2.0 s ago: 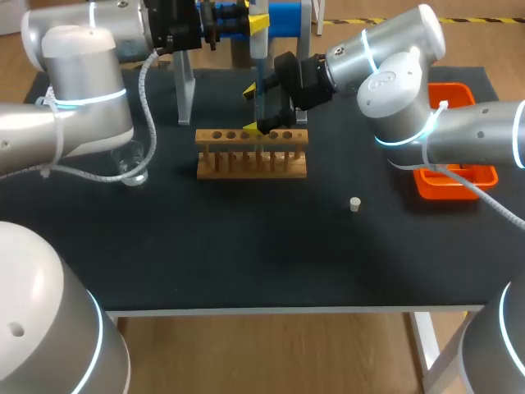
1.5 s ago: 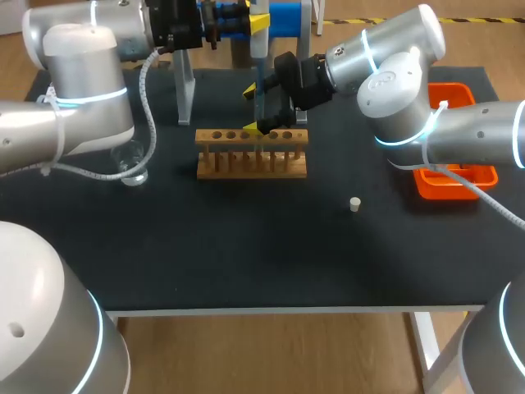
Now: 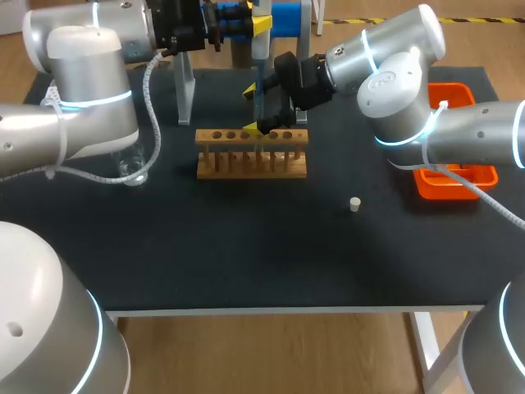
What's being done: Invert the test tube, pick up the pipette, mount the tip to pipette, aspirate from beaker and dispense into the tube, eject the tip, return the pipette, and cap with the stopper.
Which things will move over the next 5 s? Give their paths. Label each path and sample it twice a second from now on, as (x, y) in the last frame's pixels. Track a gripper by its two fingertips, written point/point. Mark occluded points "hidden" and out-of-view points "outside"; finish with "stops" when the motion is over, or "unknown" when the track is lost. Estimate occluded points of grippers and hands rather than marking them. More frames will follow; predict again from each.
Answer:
robot's right gripper: (243, 130)/(242, 100) (243, 130)/(242, 100) (243, 130)/(242, 100) (255, 128)/(255, 97) (285, 113)/(285, 81) (312, 82)/(309, 47) (317, 46)/(313, 10) (309, 15)/outside outside outside outside

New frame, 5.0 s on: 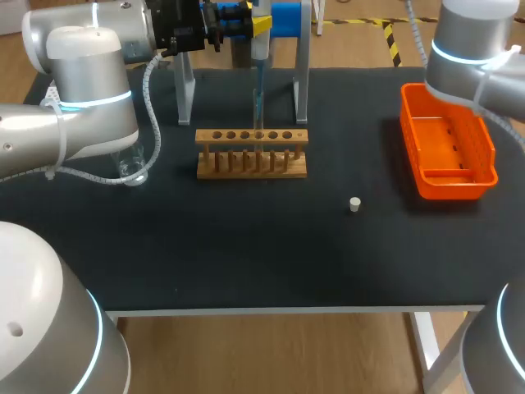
robot's right gripper: outside outside outside outside outside outside outside outside (315, 58)/(312, 26) (297, 96)/(293, 67) (268, 116)/(265, 89)

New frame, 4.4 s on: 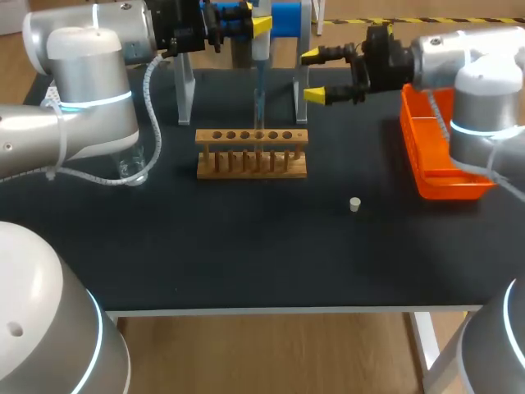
white and blue pipette: (261, 33) (261, 33) (261, 33) (261, 33) (261, 33) (261, 33) (262, 31) (262, 29) (263, 27) (264, 24) (264, 21)
robot's left gripper: (269, 11)/(272, 19) (269, 11)/(272, 19) (269, 11)/(272, 19) (269, 11)/(272, 19) (269, 11)/(272, 19) (269, 11)/(272, 19) (269, 11)/(272, 18) (271, 6)/(274, 13) (272, 3)/(275, 11) stops
robot's right gripper: (302, 92)/(298, 62) (273, 113)/(270, 86) (252, 120)/(251, 93) (241, 126)/(243, 97) (238, 131)/(242, 101) stops

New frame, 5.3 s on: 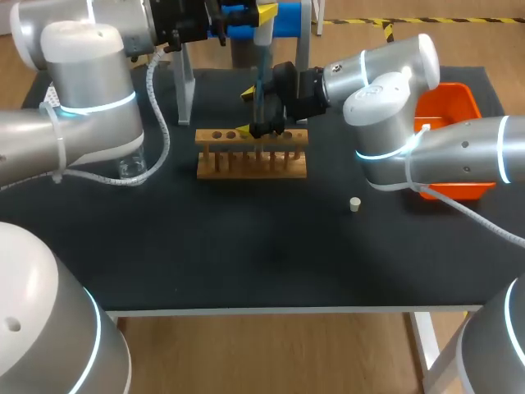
white and blue pipette: (264, 20) (263, 24) (261, 28) (260, 32) (275, 92) (282, 103) stops
robot's left gripper: outside/(277, 5) outside outside (272, 4)/(277, 14) (286, 64)/(289, 76) (292, 77)/(296, 87) stops
robot's right gripper: (235, 131)/(239, 101) (235, 131)/(239, 101) (235, 131)/(239, 101) (235, 131)/(239, 101) (235, 131)/(239, 101) (235, 131)/(239, 101) (235, 131)/(239, 101) (235, 131)/(239, 101) (238, 131)/(242, 101) (257, 130)/(260, 100) (282, 136)/(281, 104)

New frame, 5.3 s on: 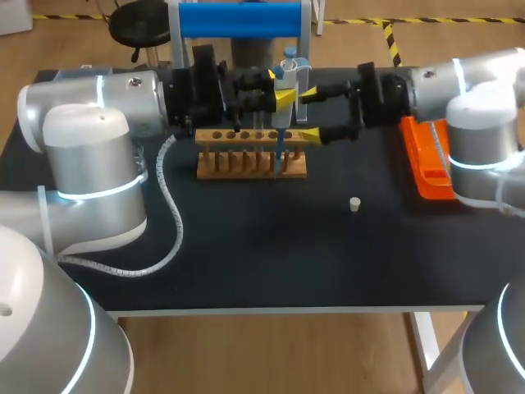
white and blue pipette: (284, 105) (284, 105) (284, 105) (284, 105) (284, 105) (284, 105) (284, 105) (284, 105) (290, 105) (315, 98) (350, 83)
robot's left gripper: (293, 80)/(296, 90) (293, 80)/(296, 90) (293, 80)/(296, 90) (293, 80)/(296, 90) (293, 80)/(296, 90) (293, 80)/(296, 90) (293, 80)/(296, 90) (293, 80)/(296, 90) (290, 71)/(299, 99) (289, 67)/(300, 103) (289, 67)/(300, 103)
robot's right gripper: (298, 134)/(297, 103) (314, 133)/(311, 100) (310, 137)/(306, 102) (294, 124)/(290, 90) (278, 115)/(275, 90) (269, 113)/(266, 92) (266, 112)/(263, 95) (265, 109)/(264, 99) (270, 109)/(268, 99) (299, 99)/(296, 90) (336, 85)/(332, 76)

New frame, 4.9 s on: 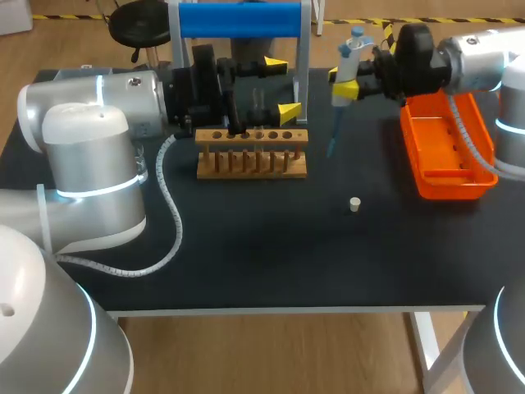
white and blue pipette: (344, 85) (374, 74) (377, 73) (401, 64) (434, 56) (471, 53) (488, 55) (492, 57) stops
robot's left gripper: (289, 67)/(300, 103) (289, 67)/(300, 103) (289, 67)/(300, 103) (289, 67)/(300, 103) (289, 67)/(300, 103) (289, 67)/(300, 103) (289, 67)/(300, 103) (289, 67)/(300, 103) (289, 67)/(300, 103) (293, 59)/(305, 95) (348, 15)/(363, 45)
robot's right gripper: (329, 88)/(325, 79) (361, 77)/(357, 68) (364, 76)/(359, 67) (373, 70)/(369, 61) (423, 59)/(418, 50) (463, 55)/(457, 46) (480, 57)/(475, 48) (484, 57)/(479, 49) stops

